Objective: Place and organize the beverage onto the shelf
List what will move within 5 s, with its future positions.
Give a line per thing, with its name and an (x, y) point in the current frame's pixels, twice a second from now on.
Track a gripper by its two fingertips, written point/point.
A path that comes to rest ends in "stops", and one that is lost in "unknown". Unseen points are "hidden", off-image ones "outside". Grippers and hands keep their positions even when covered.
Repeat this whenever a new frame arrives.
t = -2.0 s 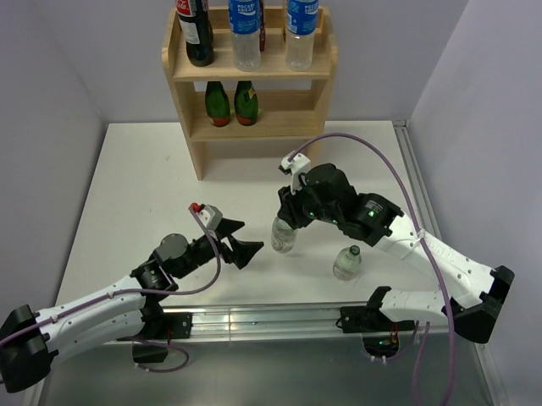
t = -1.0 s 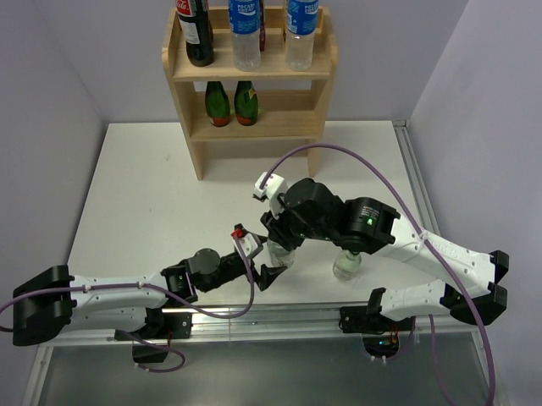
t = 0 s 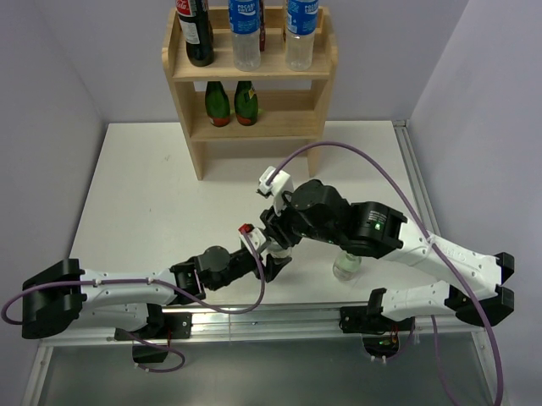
clear glass bottle with green cap: (279, 241) (273, 229) (274, 198) (284, 151) (290, 137) (290, 126) (290, 126) (291, 126) (288, 116) (289, 111) (285, 110)
robot's left gripper: (277, 238)/(291, 256) (267, 235)/(283, 251) (268, 200)/(288, 210) (277, 159)/(299, 166) (278, 145)/(299, 152) (280, 132)/(301, 139) (282, 132)/(302, 140) (283, 134)/(303, 141) (282, 124)/(302, 132) (284, 120)/(304, 127) (275, 117)/(296, 123)
robot's right gripper: (265, 231)/(274, 219) (274, 212)/(287, 200) (341, 189)/(364, 188) (348, 190)/(372, 191) (353, 190)/(377, 191) (351, 192)/(373, 192) (350, 192)/(372, 192) (349, 192)/(371, 192) stops

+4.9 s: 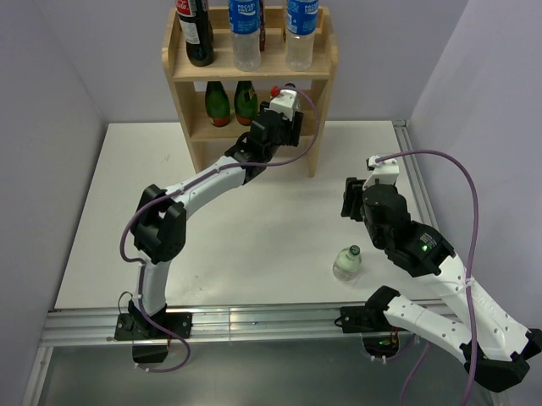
clear glass bottle with green cap: (286, 111) (275, 106) (270, 104) (270, 103) (270, 102) (269, 101) (269, 101) (268, 101) (263, 101) stops
robot's left gripper: (278, 119)/(298, 125) (261, 113)/(282, 116) (259, 113)/(280, 115) (258, 112)/(279, 113) (258, 112)/(279, 113) (257, 111)/(278, 112) (257, 111)/(278, 112) (255, 112)/(280, 113) (250, 117)/(275, 117) (246, 118)/(273, 118) (241, 124)/(269, 125)

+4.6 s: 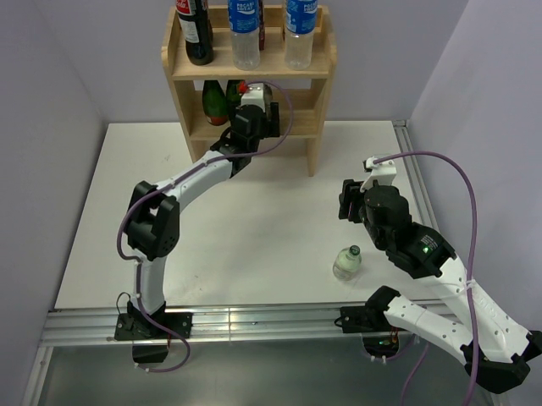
clear glass bottle with green cap: (347, 263) (347, 263) (347, 263) (347, 263) (347, 263) (347, 263) (347, 262) (342, 252) (331, 237) (317, 233) (314, 232)
robot's left gripper: (245, 119)/(273, 120) (240, 126)/(269, 127) (233, 140)/(263, 139) (212, 171)/(241, 164) (217, 192)/(246, 189) (228, 201)/(257, 200) (231, 207)/(260, 207) (256, 219)/(280, 231) (291, 228)/(307, 256) (305, 230)/(321, 260) (310, 230)/(321, 250)
robot's right gripper: (341, 195)/(363, 193) (340, 195)/(361, 193) (331, 195)/(364, 194) (335, 203)/(365, 208) (342, 228)/(365, 233) (347, 246)/(361, 249) (349, 252)/(359, 253) (341, 239)/(351, 239) (332, 225)/(342, 224) (315, 223)/(325, 219) (310, 227)/(320, 223)

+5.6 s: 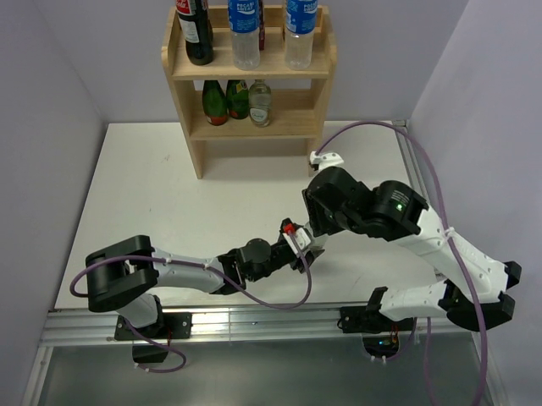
clear glass bottle with green cap: (315, 232) (304, 220) (277, 155) (278, 123) (285, 125) (290, 120) (294, 113) (296, 107) (297, 102) stops
robot's left gripper: (311, 228)/(324, 248) (297, 215)/(314, 230) (273, 157)/(295, 165) (276, 125)/(298, 132) (278, 133)/(299, 141) (285, 120)/(306, 128) (285, 116)/(305, 124) (290, 108)/(310, 115) (289, 102)/(309, 108) (285, 104)/(309, 112) (283, 113)/(308, 123)
robot's right gripper: (313, 223)/(330, 217) (345, 206)/(369, 206) (345, 220)/(367, 223) (341, 218)/(363, 221) (344, 218)/(366, 220) (343, 217)/(365, 219) stops

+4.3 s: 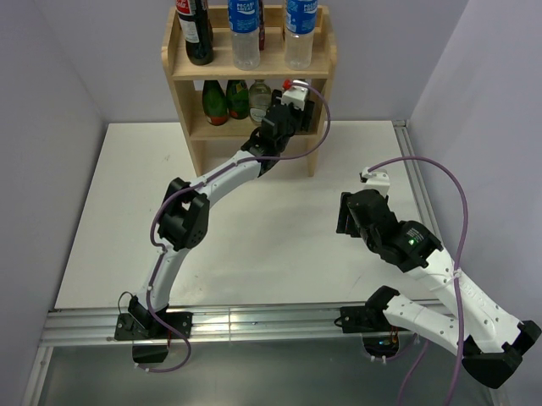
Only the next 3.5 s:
robot's left gripper: (288, 101)/(309, 108) (284, 108)/(310, 117) (284, 119)/(310, 129) (265, 134)/(296, 139) (212, 171)/(243, 166) (173, 194)/(205, 185) (151, 213)/(184, 205) (129, 213)/(161, 200)
robot's right gripper: (341, 217)/(363, 218) (340, 218)/(362, 218) (339, 218)/(361, 218) (341, 208)/(365, 211) (346, 202)/(373, 205) (350, 203)/(383, 205) (359, 208)/(393, 210) (357, 209)/(390, 209)

